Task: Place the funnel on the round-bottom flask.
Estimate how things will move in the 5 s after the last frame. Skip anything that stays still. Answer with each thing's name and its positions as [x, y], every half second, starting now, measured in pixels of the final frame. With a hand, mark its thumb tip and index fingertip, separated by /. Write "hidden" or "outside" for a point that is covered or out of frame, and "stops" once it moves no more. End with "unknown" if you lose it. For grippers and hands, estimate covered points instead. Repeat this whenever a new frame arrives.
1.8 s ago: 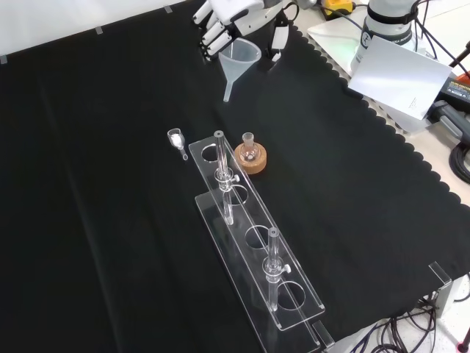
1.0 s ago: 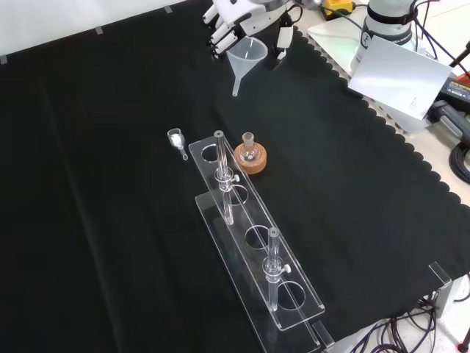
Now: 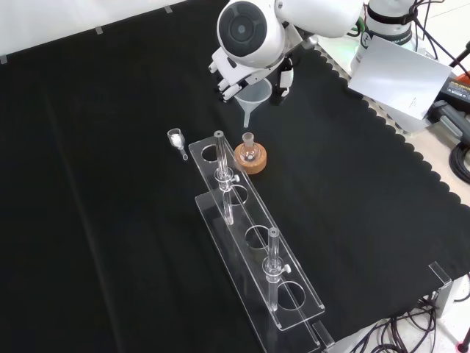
translucent plastic funnel: [251, 95] [250, 98] [251, 101] [253, 102] [253, 103] [254, 106] [255, 109] [255, 112] [254, 110] [252, 110] [251, 113]
white five-fingered robot hand: [274, 99]/[230, 97] [273, 101]/[229, 100] [274, 104]/[230, 103] [276, 104]/[232, 105] [276, 105]/[232, 106] [277, 108]/[233, 109] [277, 111]/[233, 112] [277, 113]/[234, 115] [275, 111]/[232, 113] [274, 111]/[231, 114] [271, 114]/[229, 116]

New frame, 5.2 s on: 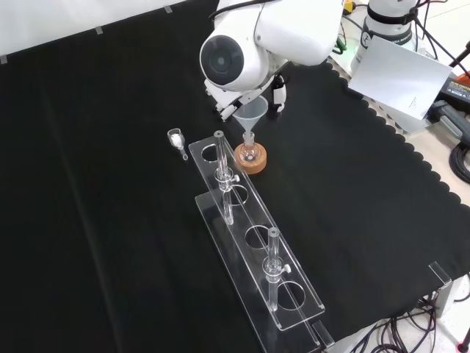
translucent plastic funnel: [250, 113] [248, 113] [248, 114] [248, 115] [247, 115] [249, 115] [250, 118] [254, 122] stops
white five-fingered robot hand: [270, 113]/[228, 116] [269, 113]/[226, 116] [269, 114]/[226, 117] [268, 115]/[227, 118] [268, 115]/[226, 118] [270, 115]/[228, 118] [272, 119]/[229, 121] [276, 124]/[231, 125] [278, 124]/[229, 127] [278, 125]/[220, 127] [276, 112]/[213, 112]

